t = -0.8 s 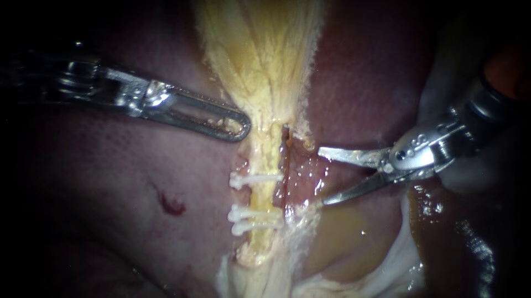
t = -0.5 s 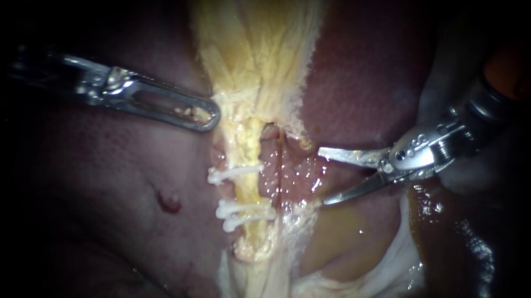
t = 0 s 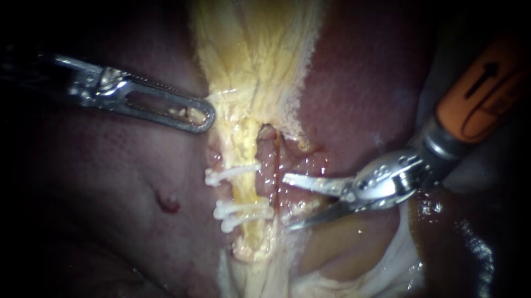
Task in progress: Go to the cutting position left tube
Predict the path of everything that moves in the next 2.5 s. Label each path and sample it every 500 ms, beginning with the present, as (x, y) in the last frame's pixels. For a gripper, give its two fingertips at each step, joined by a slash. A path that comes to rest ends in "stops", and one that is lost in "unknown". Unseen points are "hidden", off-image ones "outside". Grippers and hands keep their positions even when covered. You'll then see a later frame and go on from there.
left gripper: (213, 114)/(212, 119) (216, 114)/(214, 120) (218, 115)/(217, 120) (221, 115)/(219, 121) stops
right gripper: (284, 178)/(287, 228) (261, 171)/(254, 217) (251, 172)/(240, 219) (229, 189)/(226, 230) (209, 187)/(210, 229) (189, 185)/(195, 228)

